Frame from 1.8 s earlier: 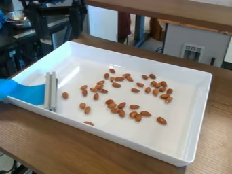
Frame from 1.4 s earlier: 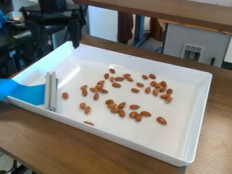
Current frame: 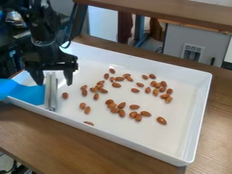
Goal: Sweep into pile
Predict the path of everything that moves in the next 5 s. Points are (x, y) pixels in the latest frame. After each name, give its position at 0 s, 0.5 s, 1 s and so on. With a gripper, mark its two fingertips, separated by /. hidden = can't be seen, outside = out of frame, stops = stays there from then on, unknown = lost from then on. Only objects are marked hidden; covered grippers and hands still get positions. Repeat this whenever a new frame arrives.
silver aluminium bar: (51, 92) (51, 92) (51, 92) (55, 93) (80, 97) (109, 103) (137, 108) (143, 99) (134, 80) (125, 62) (101, 59)
brown almonds: (125, 94) (125, 94) (125, 94) (125, 94) (132, 96) (140, 97) (149, 98) (154, 98) (159, 96) (163, 94) (163, 94)
black robot gripper: (40, 85)/(69, 85) (38, 90)/(66, 90) (41, 93)/(60, 93) (48, 93)/(62, 93) (72, 96)/(87, 96) (101, 100)/(116, 101) (129, 105)/(144, 105) (135, 97)/(151, 97) (126, 80)/(142, 80) (117, 64)/(133, 64) (95, 60)/(109, 61)

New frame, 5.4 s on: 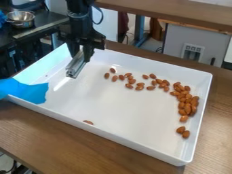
silver aluminium bar: (80, 61) (86, 66) (96, 72) (108, 77) (131, 82) (156, 89) (151, 71) (103, 74) (86, 93) (91, 99) (96, 105)
brown almonds: (163, 94) (163, 94) (163, 94) (164, 94) (171, 97) (180, 99) (185, 101) stops
black robot gripper: (74, 59)/(87, 62) (81, 64)/(92, 68) (91, 70)/(102, 75) (103, 74)/(114, 80) (125, 80)/(137, 85) (149, 86)/(163, 90) (144, 70)/(158, 73) (97, 72)/(110, 77) (81, 90)/(93, 96) (84, 98)/(97, 103) (89, 103)/(103, 107)

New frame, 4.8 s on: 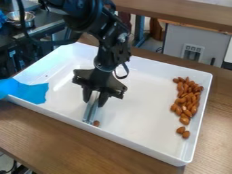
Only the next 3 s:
silver aluminium bar: (94, 104) (100, 107) (132, 119) (155, 122) (170, 115) (150, 93) (101, 66)
black robot gripper: (86, 102)/(100, 107) (92, 104)/(106, 107) (124, 115)/(140, 117) (146, 116)/(162, 117) (159, 111)/(175, 109) (140, 92)/(156, 89) (93, 67)/(109, 66)

